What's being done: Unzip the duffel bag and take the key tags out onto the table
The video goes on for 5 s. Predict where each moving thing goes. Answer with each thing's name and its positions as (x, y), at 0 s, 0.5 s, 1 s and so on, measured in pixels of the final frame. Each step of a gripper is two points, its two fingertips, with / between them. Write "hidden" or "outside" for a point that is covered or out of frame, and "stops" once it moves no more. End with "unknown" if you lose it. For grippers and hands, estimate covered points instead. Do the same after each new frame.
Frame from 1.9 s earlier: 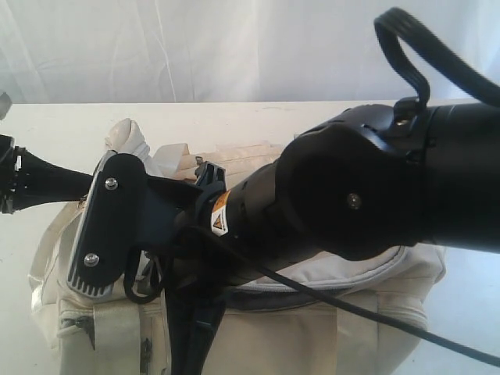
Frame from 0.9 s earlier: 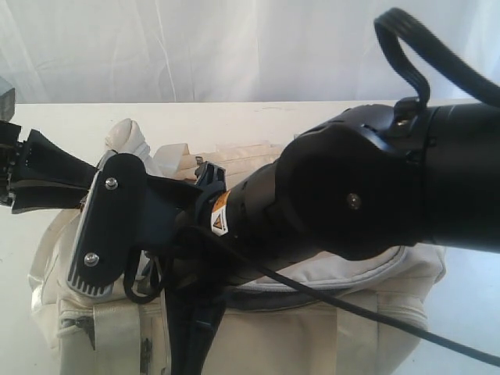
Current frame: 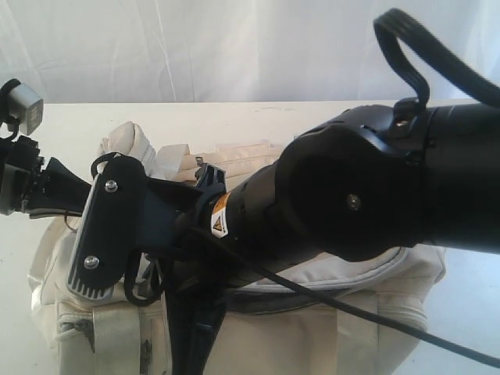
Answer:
robot's left gripper: (113, 214)/(116, 211) (101, 210)/(103, 207) (97, 222)/(108, 212) (75, 209)/(88, 203) (63, 193)/(74, 196) (71, 258)/(82, 260) (79, 243)/(87, 244) (70, 184)/(71, 185) (63, 139)/(66, 139) (65, 127)/(68, 127) (90, 104)/(93, 103)
robot's right gripper: (145, 292)/(146, 289) (145, 292)/(146, 289) (145, 292)/(146, 289) (145, 292)/(146, 289) (145, 292)/(146, 289) (145, 291)/(145, 288) (145, 291)/(145, 288) (145, 291)/(145, 288) (139, 280)/(140, 277) (136, 276)/(137, 273) (142, 286)/(143, 283)

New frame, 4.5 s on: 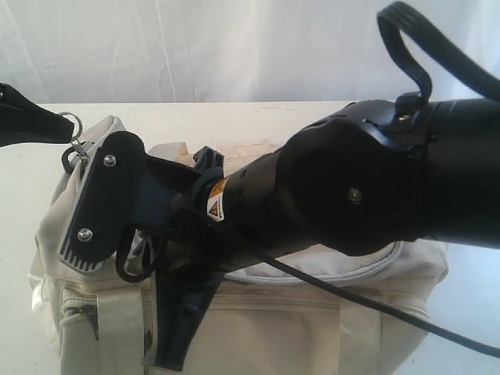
beige duffel bag: (237, 255) (237, 255) (237, 256) (237, 256) (237, 256) (237, 256) (237, 256) (237, 256) (237, 248) (237, 241) (237, 247)
robot's left gripper: (65, 127)/(68, 127) (90, 104)/(93, 103) (98, 94)/(101, 94) (99, 71)/(122, 65) (10, 155)/(12, 156) (31, 226)/(34, 227) (39, 230)/(41, 231) (40, 229)/(42, 231) (41, 235)/(43, 237) (41, 232)/(43, 234) (39, 227)/(41, 229)
robot's right gripper: (136, 276)/(137, 273) (142, 286)/(143, 283) (143, 288)/(143, 285) (146, 300)/(149, 290) (264, 257)/(284, 193) (214, 254)/(233, 203) (195, 296)/(205, 238) (193, 245)/(193, 242) (193, 111)/(194, 109) (210, 49)/(212, 45) (208, 50)/(231, 28)

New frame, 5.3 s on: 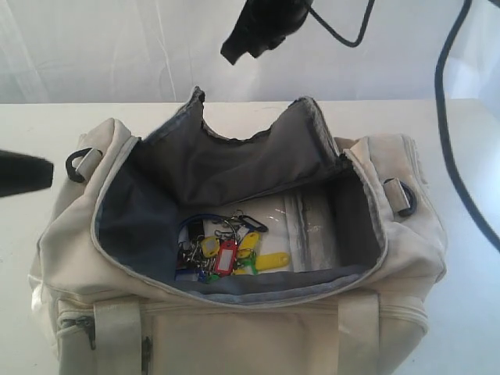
beige duffel bag: (237, 248) (237, 248) (234, 249) (221, 248) (195, 250) stops
bunch of colourful key tags: (227, 248) (227, 248) (227, 245) (220, 242) (197, 241) (196, 246) (195, 252) (191, 267) (195, 262) (209, 256) (214, 244)
robot's left gripper: (47, 170)/(49, 170) (172, 165)/(174, 165) (103, 245)/(106, 246) (49, 247)/(52, 249) (4, 242)/(7, 243) (29, 242)/(33, 243) (69, 204)/(89, 206) (76, 198)/(95, 200) (67, 193)/(87, 196) (78, 195)/(97, 196) (68, 197)/(87, 200)
robot's right gripper: (250, 59)/(256, 53) (216, 161)/(217, 161) (240, 197)/(240, 197) (247, 204)/(247, 204) (247, 204)/(247, 204) (238, 203)/(238, 203) (172, 293)/(187, 274) (152, 349)/(171, 311) (140, 289)/(169, 247) (158, 274)/(167, 260) (180, 244)/(189, 233)

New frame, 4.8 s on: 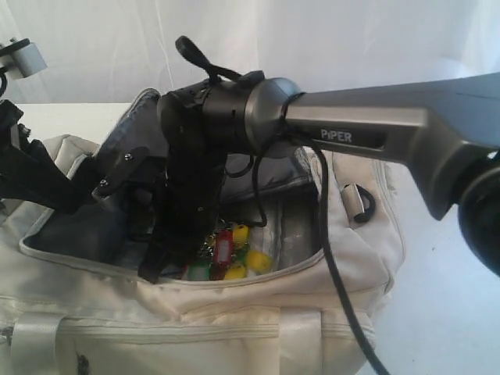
bunch of colourful key tags: (218, 250) (208, 234) (222, 162) (225, 120) (357, 99) (427, 203) (432, 233) (438, 263) (441, 275) stops
robot's left gripper: (68, 198)/(87, 201) (68, 197)/(87, 200) (68, 197)/(87, 200) (68, 197)/(87, 200) (68, 197)/(87, 200) (67, 200)/(86, 203) (67, 200)/(86, 203) (67, 200)/(86, 203) (67, 200)/(86, 203) (72, 171)/(84, 174) outside
robot's right gripper: (172, 264)/(180, 252) (177, 216)/(186, 204) (195, 128)/(205, 116) (198, 71)/(210, 60) (345, 54)/(359, 45) (408, 163)/(422, 159) (393, 239)/(406, 236) (391, 257)/(406, 255) (394, 193)/(437, 189) (483, 126)/(490, 125) outside

